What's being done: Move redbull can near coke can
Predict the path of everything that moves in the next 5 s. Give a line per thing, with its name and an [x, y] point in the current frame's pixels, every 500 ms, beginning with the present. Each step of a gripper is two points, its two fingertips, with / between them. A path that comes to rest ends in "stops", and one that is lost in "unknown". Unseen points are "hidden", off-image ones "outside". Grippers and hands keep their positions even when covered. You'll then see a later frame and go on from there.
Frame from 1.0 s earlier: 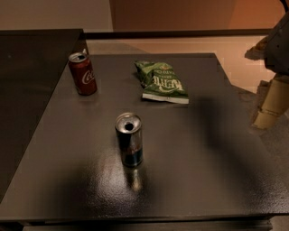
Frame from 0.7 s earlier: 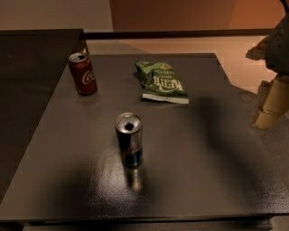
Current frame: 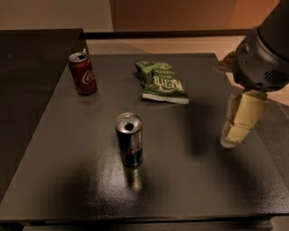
blue and silver Red Bull can: [130, 140] [130, 140] [130, 140] [130, 140] [130, 140] [129, 135] [126, 122] [117, 100] [105, 86] [96, 86] [92, 86]
robot gripper with tan fingers: [227, 144]/[215, 68] [191, 152]/[182, 78] [165, 158]/[157, 86] [144, 162]/[137, 94] [132, 165]/[125, 101] [125, 145]/[119, 116] [121, 129]/[119, 104] [111, 104]/[111, 82] [98, 87]/[99, 68] [86, 85]/[89, 67] [82, 85]/[85, 68]

